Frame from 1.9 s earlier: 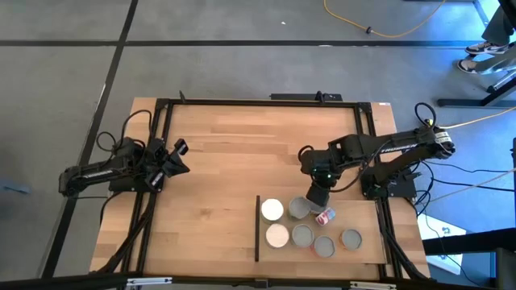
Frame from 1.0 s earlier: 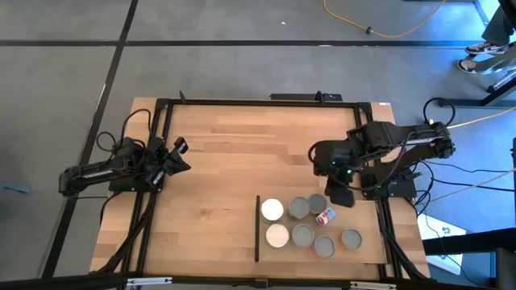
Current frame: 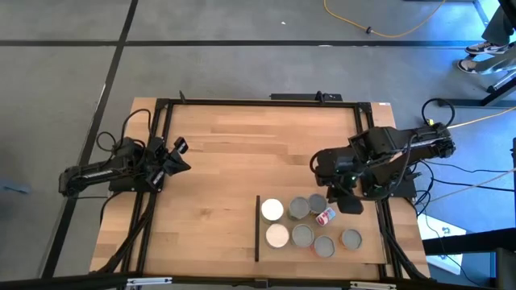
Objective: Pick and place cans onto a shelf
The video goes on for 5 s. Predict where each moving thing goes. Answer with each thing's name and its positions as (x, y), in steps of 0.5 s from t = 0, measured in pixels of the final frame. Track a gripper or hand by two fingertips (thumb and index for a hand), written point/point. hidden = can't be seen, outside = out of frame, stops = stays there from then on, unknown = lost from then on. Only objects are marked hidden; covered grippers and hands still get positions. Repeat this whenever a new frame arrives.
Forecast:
robot's right gripper: (330, 204)/(328, 200) (323, 212)/(321, 207) (322, 209)/(321, 205) (330, 213)/(327, 208) (333, 214)/(331, 209) (333, 219)/(331, 214) (343, 229)/(341, 224) (342, 225)/(342, 220) (343, 217)/(344, 212) (346, 219)/(347, 214) (341, 218)/(342, 214)

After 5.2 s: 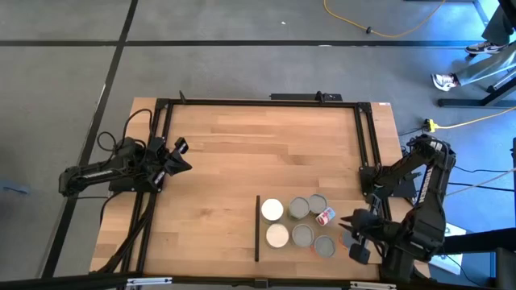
small pink and blue can: (326, 216) (326, 216) (325, 214) (325, 214) (325, 214) (325, 214) (325, 214) (325, 214) (322, 218) (319, 222) (318, 224)
robot's right gripper: (340, 224)/(341, 219) (339, 229)/(340, 224) (335, 220)/(336, 215) (335, 220)/(336, 215) (334, 222)/(334, 217) (334, 223)/(334, 218) (333, 221)/(333, 217) (331, 218)/(331, 214) (333, 217)/(333, 213) (332, 217)/(332, 213) (330, 224)/(330, 219)

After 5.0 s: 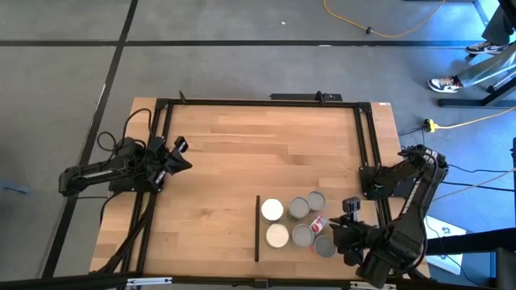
robot's right gripper: (330, 224)/(330, 219) (327, 226)/(327, 221) (326, 228)/(326, 224) (326, 227)/(326, 222) (325, 227)/(325, 222) (322, 225)/(322, 220) (321, 224)/(322, 219) (321, 222)/(321, 217) (321, 221)/(321, 217) (320, 218)/(321, 218) (324, 214)/(324, 214)

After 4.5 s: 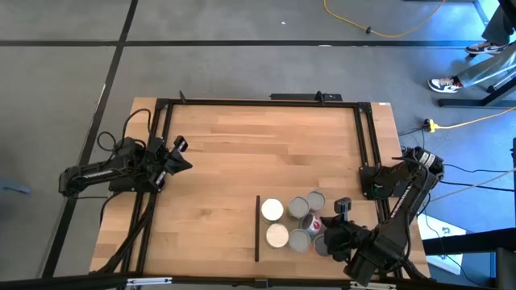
small pink and blue can: (311, 224) (314, 220) (316, 216) (317, 214) (316, 215) (316, 216) stops
robot's right gripper: (320, 218)/(321, 218) (324, 214)/(324, 214) (326, 217)/(326, 217) (326, 219)/(326, 215) (325, 217)/(325, 212) (322, 212)/(322, 207) (321, 212)/(321, 209) (320, 211)/(320, 210) (320, 211)/(320, 209) (321, 207)/(321, 206) (318, 215)/(318, 214)

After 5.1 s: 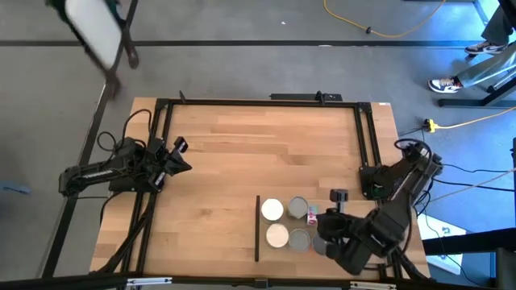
small pink and blue can: (312, 216) hidden hidden hidden hidden hidden hidden hidden hidden hidden (367, 217)
passer-by's hand: outside (30, 57)/(37, 61) (7, 156)/(11, 163) outside outside outside outside outside outside outside outside
robot's right gripper: (317, 216)/(317, 215) (313, 216)/(313, 215) (316, 212)/(316, 211) (328, 213)/(328, 212) (325, 208)/(325, 207) (337, 214)/(337, 213) (353, 234)/(352, 227) (369, 242)/(367, 235) (367, 240)/(366, 233) (364, 233)/(365, 226) (370, 224)/(373, 219)

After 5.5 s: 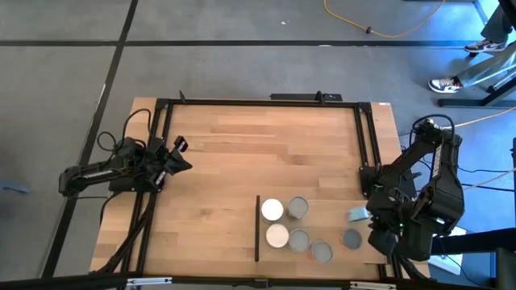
small pink and blue can: (359, 213) (349, 214) (344, 207) (343, 202) (343, 202) (343, 202) (343, 202) (343, 202) (343, 202) (343, 202) hidden
robot's right gripper: (369, 226)/(371, 221) (354, 229)/(356, 223) (345, 220)/(347, 214) (341, 216)/(343, 210) (337, 223)/(339, 217) (346, 236)/(345, 229) (344, 227)/(344, 220) (335, 230)/(335, 224) (335, 225)/(335, 223) (333, 223)/(334, 220) (330, 224)/(330, 210)

